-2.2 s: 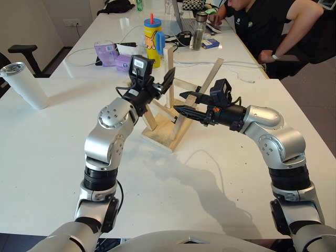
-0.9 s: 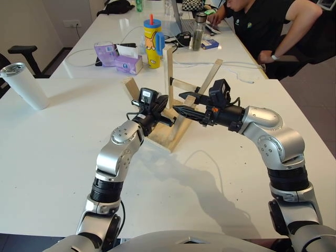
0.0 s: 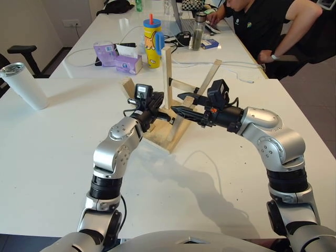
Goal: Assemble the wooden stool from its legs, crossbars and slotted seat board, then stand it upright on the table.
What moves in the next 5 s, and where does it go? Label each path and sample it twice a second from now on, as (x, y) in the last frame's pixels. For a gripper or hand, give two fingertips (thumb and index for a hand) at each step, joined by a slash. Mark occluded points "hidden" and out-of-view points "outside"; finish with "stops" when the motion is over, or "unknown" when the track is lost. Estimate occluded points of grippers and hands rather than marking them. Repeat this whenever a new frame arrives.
wooden stool: (167, 106) (165, 106) (164, 106) (163, 106) (163, 106) (162, 106) (161, 106) (160, 106) (159, 104) (158, 104) (153, 106)
left gripper: (161, 92)/(164, 93) (142, 20)/(145, 20) (151, 0)/(156, 0) (147, 41)/(151, 42) (143, 83)/(146, 84) (139, 71)/(142, 72) (145, 59)/(147, 60) (152, 88)/(153, 90) (150, 85)/(152, 87) outside (151, 74)/(153, 76)
right gripper: (171, 108)/(177, 96) (170, 103)/(176, 92) (169, 104)/(175, 93) (170, 93)/(178, 83) (170, 83)/(180, 72) (197, 18)/(200, 16) (198, 19)/(201, 17) (199, 20)/(202, 18) (199, 22)/(202, 19) stops
hand on the left: (214, 23)/(209, 23) (215, 22)/(211, 23) (214, 23)/(209, 23) (214, 23)/(209, 23) (214, 24)/(209, 23) (215, 22)/(211, 22) (212, 15)/(207, 13) (209, 10)/(204, 7) (211, 14)/(205, 10) stops

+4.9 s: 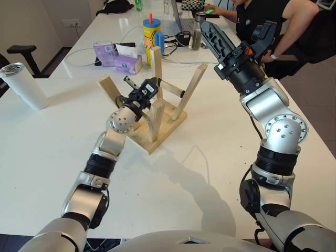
wooden stool: (153, 106) (152, 107) (152, 107) (153, 106) (161, 104) (172, 101) stops
left gripper: (154, 78)/(156, 80) (136, 59)/(139, 59) (113, 93)/(116, 94) (103, 124)/(105, 125) (147, 142)/(148, 143) (160, 135)/(162, 137) (155, 127)/(156, 128) (151, 124)/(153, 125) (151, 120)/(152, 122) (142, 90)/(144, 91) (132, 52)/(135, 52)
right gripper: (200, 24)/(203, 22) (199, 24)/(202, 22) (163, 63)/(172, 53) (138, 88)/(153, 73) (156, 57)/(174, 47) (186, 58)/(205, 48) (180, 12)/(194, 10) (151, 41)/(158, 39) (152, 53)/(157, 51) (154, 65)/(158, 63) (153, 80)/(156, 78)
hand on the left: (210, 14)/(204, 10) (212, 13)/(206, 9) (216, 8)/(211, 5) (218, 3)/(214, 1) (212, 2)/(208, 1) (215, 1)/(211, 0) outside (205, 9)/(201, 7) (214, 18)/(208, 16) (210, 20)/(204, 18) (203, 18)/(197, 17)
hand on the right: (258, 60)/(261, 65) (259, 59)/(262, 65) (244, 36)/(244, 35) (223, 18)/(221, 14) (177, 24)/(173, 23) (171, 14)/(167, 10) (216, 4)/(211, 2) (203, 21)/(199, 19) (198, 32)/(193, 31) (197, 34)/(192, 32) (196, 34)/(190, 32)

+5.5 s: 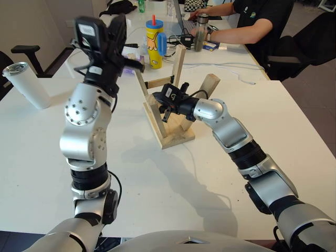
left gripper: (121, 14)/(125, 14) (143, 36)/(146, 38) (145, 75)/(150, 81) (146, 102)/(154, 113) (147, 103)/(158, 117) (159, 98)/(168, 108) (160, 99)/(168, 109) (160, 98)/(170, 109) (158, 93)/(167, 103) (155, 93)/(165, 102) (156, 95)/(165, 105)
right gripper: (152, 94)/(154, 92) (153, 94)/(156, 92) (154, 94)/(156, 92) (155, 93)/(157, 92) (155, 93)/(157, 92) (155, 93)/(158, 92) (157, 94)/(159, 92) (173, 93)/(175, 92) (175, 87)/(179, 83) (174, 68)/(176, 61) (165, 90)/(162, 78)
hand on the left: (196, 17)/(190, 17) (203, 19)/(198, 18) (213, 21)/(209, 19) (216, 23)/(212, 21) (220, 26)/(216, 23) (223, 28)/(218, 25) (222, 28)/(217, 24) (220, 25)/(216, 23) (219, 23)/(214, 21) outside outside
hand on the right: (194, 34)/(189, 32) (211, 28)/(208, 26) (235, 23)/(233, 20) (234, 28)/(230, 24) (234, 28)/(230, 25) (233, 27)/(229, 24) (234, 28)/(230, 24) (233, 27)/(229, 24) (232, 26)/(228, 22) outside outside

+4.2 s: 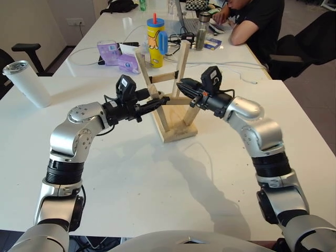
left gripper: (157, 91)/(166, 100) (154, 94)/(164, 104) (158, 96)/(166, 105) (160, 97)/(169, 107) (163, 100)/(173, 110) (162, 100)/(172, 111) (161, 100)/(170, 111) (160, 99)/(168, 110) stops
right gripper: (176, 84)/(180, 80) (172, 57)/(173, 48) (165, 103)/(160, 91) (171, 110)/(168, 105) (174, 114)/(172, 109) (173, 114)/(170, 109) (174, 118)/(170, 108) (173, 118)/(169, 106) (170, 114)/(166, 104) (166, 110)/(164, 101) (169, 106)/(165, 97)
hand on the left: (219, 22)/(214, 20) outside outside (219, 25)/(214, 22) (219, 23)/(213, 21) (218, 22)/(212, 20) (217, 23)/(211, 21) (216, 22)/(210, 20) (214, 19)/(208, 16) (213, 15)/(206, 13) (216, 21)/(210, 19)

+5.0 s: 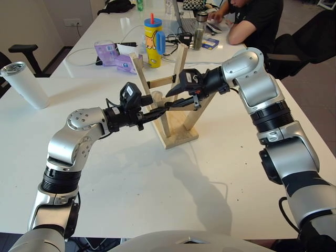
wooden stool: (174, 101) (173, 101) (166, 97) (167, 97) (167, 98) (167, 97) (167, 95) (166, 94) (167, 96) (167, 97) (164, 94)
left gripper: (160, 98)/(167, 109) (160, 98)/(167, 109) (155, 96)/(163, 107) (156, 96)/(163, 108) (156, 98)/(165, 109) (157, 93)/(166, 105) (134, 48)/(151, 57) (122, 44)/(139, 48) (118, 43)/(135, 45) (135, 50)/(151, 57) (172, 43)/(182, 50)
right gripper: (169, 106)/(165, 97) (156, 66)/(157, 64) (165, 93)/(168, 91) (157, 85)/(160, 82) (159, 98)/(160, 96) (159, 98)/(160, 95) (159, 94)/(161, 91) (177, 30)/(181, 27) (173, 64)/(176, 60) (166, 102)/(168, 99) (162, 98)/(165, 94)
hand on the left: (216, 21)/(210, 19) (212, 13)/(205, 7) (212, 13)/(205, 8) (213, 14)/(207, 8) (218, 24)/(214, 24) (217, 24)/(212, 24) (217, 25)/(213, 25) outside (224, 26)/(219, 25) (219, 19)/(213, 16) (213, 15)/(206, 10)
hand on the right: (230, 24)/(225, 20) (230, 24)/(227, 21) (229, 22)/(226, 19) (232, 23)/(228, 20) (231, 26)/(227, 23) (231, 26)/(227, 24) (231, 27)/(227, 24) outside (233, 29)/(229, 26) stops

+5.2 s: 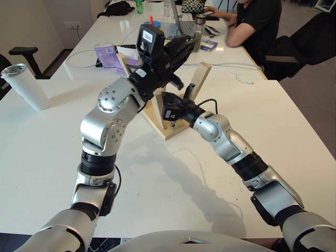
left gripper: (190, 36)/(195, 40) (206, 35)/(211, 38) (205, 70)/(209, 72) (201, 50)/(205, 53) (202, 96)/(206, 99) (199, 81)/(202, 83) (207, 96)/(210, 98) (211, 41)/(216, 42) (215, 63)/(219, 64) (208, 54)/(212, 56) (156, 16)/(160, 17)
right gripper: (160, 95)/(162, 92) (159, 95)/(161, 91) (159, 96)/(162, 92) (160, 96)/(162, 93) (161, 97)/(163, 94) (161, 97)/(163, 95) (162, 98)/(164, 95) (162, 98)/(164, 95) (166, 99)/(168, 96) (175, 126)/(177, 123) (203, 82)/(205, 80)
hand on the left: (211, 15)/(204, 10) (211, 15)/(204, 10) (211, 19)/(203, 14) (212, 23)/(205, 18) (214, 31)/(208, 29) (214, 31)/(208, 28) (212, 26)/(205, 21) (211, 24)/(204, 18) (209, 24)/(201, 18) (210, 19)/(203, 13) (213, 14)/(206, 8)
hand on the right: (229, 26)/(227, 23) (229, 26)/(227, 23) (229, 29)/(227, 26) (229, 31)/(226, 29) (227, 33)/(223, 32) (227, 34)/(222, 33) (227, 33)/(224, 31) (227, 33)/(225, 30) (224, 32)/(222, 30) (227, 28)/(225, 25) (230, 23)/(228, 21)

